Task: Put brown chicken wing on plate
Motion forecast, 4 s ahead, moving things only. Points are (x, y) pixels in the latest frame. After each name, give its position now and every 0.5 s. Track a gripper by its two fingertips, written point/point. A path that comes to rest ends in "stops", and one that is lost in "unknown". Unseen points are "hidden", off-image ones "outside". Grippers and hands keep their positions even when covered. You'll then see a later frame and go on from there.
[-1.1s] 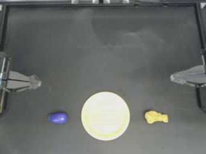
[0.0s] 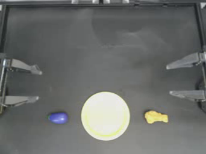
right gripper: (167, 68)/(170, 93) (165, 72)/(168, 95) (162, 86)/(163, 106) (161, 100)/(161, 118) (157, 108)/(158, 125) (154, 110)/(155, 125) (152, 111)/(152, 125) (152, 112)/(151, 124) (151, 113)/(150, 124)

